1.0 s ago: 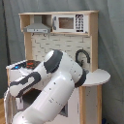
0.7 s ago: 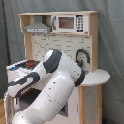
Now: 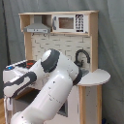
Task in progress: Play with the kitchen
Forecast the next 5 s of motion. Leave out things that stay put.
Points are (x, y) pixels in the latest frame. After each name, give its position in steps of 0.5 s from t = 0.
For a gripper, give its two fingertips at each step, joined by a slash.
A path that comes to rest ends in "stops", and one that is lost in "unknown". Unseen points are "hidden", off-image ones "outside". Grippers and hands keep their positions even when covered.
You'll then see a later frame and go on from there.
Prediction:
white toy oven door: (8, 107) (6, 107) (4, 106) (2, 105) (1, 104) (1, 104) stops
robot gripper: (10, 114)/(13, 108) (5, 116)/(8, 110) (0, 117)/(4, 111) outside outside outside outside outside outside outside outside

